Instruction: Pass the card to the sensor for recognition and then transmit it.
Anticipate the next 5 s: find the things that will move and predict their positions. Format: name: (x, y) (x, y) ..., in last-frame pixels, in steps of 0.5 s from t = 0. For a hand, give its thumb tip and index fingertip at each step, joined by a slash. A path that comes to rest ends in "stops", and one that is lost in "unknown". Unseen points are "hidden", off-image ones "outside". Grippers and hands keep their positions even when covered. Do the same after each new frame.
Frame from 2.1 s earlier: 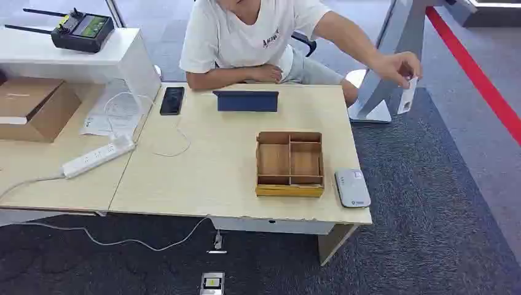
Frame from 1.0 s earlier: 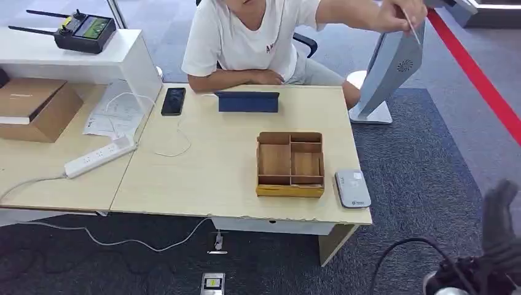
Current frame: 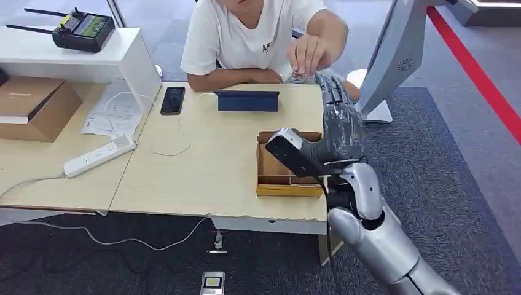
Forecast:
white ID card: (303, 77) (283, 121) (300, 127) (304, 113) (307, 121) (318, 143) (346, 165) (359, 175) (356, 181) (350, 176) (348, 178)
robot hand: (288, 134)/(317, 74) (281, 133)/(310, 78) (290, 129)/(312, 84) (303, 118)/(302, 103) (308, 126)/(301, 116) (319, 147)/(310, 140) (346, 169)/(339, 163) (361, 180)/(355, 174) (361, 186)/(356, 181) (353, 179)/(347, 173) (349, 182)/(343, 177)
human hand on the right: (295, 68)/(301, 73) (280, 105)/(287, 110) (294, 115)/(302, 118) (303, 107)/(311, 110) (330, 109)/(338, 115) (342, 117)/(351, 123) (345, 126)/(353, 128) stops

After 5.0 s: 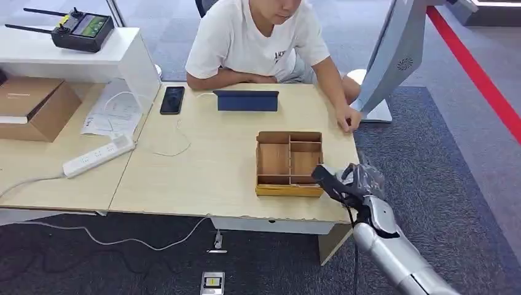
white ID card: (348, 178) (356, 182) (359, 183) (360, 176) (364, 141) (368, 120) (341, 102) (328, 72) (336, 94) (340, 107) (338, 109)
robot hand: (349, 182)/(343, 177) (357, 186)/(351, 182) (360, 187)/(353, 183) (360, 181)/(354, 176) (364, 146)/(357, 138) (367, 126)/(361, 115) (343, 109)/(334, 100) (309, 97)/(313, 77) (287, 124)/(298, 97) (277, 155)/(291, 117) (287, 192)/(296, 135)
human hand on the left: (269, 77)/(277, 81) (269, 77)/(277, 81) (269, 77)/(277, 81) (269, 77)/(277, 81) (269, 77)/(277, 81) (268, 74)/(275, 81) (269, 74)/(276, 81) (269, 73)/(276, 81) (273, 74)/(279, 81) (258, 76)/(261, 83) (218, 82)/(212, 90)
human hand on the right: (346, 130)/(353, 130) (346, 130)/(353, 130) (346, 130)/(353, 130) (346, 128)/(352, 129) (344, 123)/(350, 125) (344, 106)/(354, 109) (328, 101)/(337, 97) (319, 68)/(330, 67) (330, 87)/(339, 88) (335, 100)/(346, 103) (331, 103)/(347, 108)

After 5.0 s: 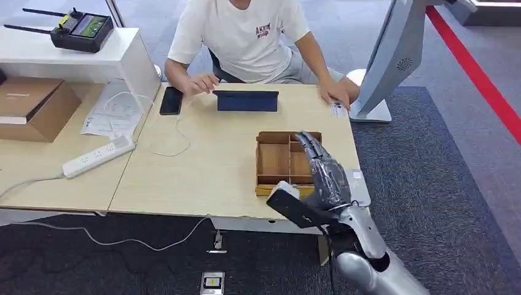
robot hand: (287, 192)/(296, 135) (288, 196)/(294, 143) (290, 200)/(292, 152) (293, 199)/(294, 153) (296, 195)/(297, 150) (298, 193)/(300, 150) (303, 192)/(308, 150) (305, 192)/(311, 150) (304, 193)/(309, 152) (304, 197)/(311, 156) (304, 198)/(310, 156)
human hand on the left: (218, 82)/(212, 90) (238, 70)/(236, 78) (257, 58)/(261, 67) (267, 56)/(272, 65) (270, 61)/(276, 70) (271, 64)/(278, 72) stops

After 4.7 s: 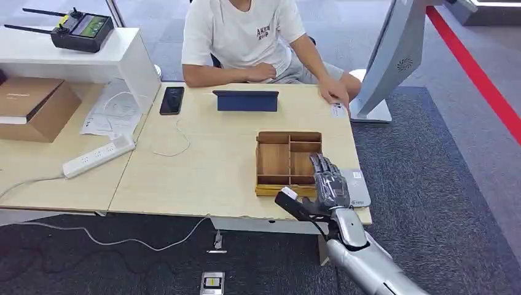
tan card: (307, 185) (307, 185) (307, 185) (307, 184) (306, 179) (308, 156) (296, 125) (282, 103) hidden hidden hidden
robot hand: (305, 198)/(311, 156) (304, 198)/(309, 156) (305, 191)/(306, 167) (307, 187)/(305, 176) (310, 179)/(304, 173) (315, 157)/(307, 149) (302, 125)/(295, 118) (286, 103)/(279, 96) (281, 95)/(279, 86) (297, 93)/(312, 59) (317, 92)/(352, 29)
human hand on the right: (333, 103)/(348, 109) (333, 103)/(348, 109) (333, 103)/(348, 109) (333, 103)/(348, 109) (333, 103)/(348, 109) (312, 74)/(331, 85) (274, 79)/(298, 91) (273, 96)/(284, 98) (284, 78)/(295, 80) (294, 80)/(305, 83) (304, 89)/(313, 93)

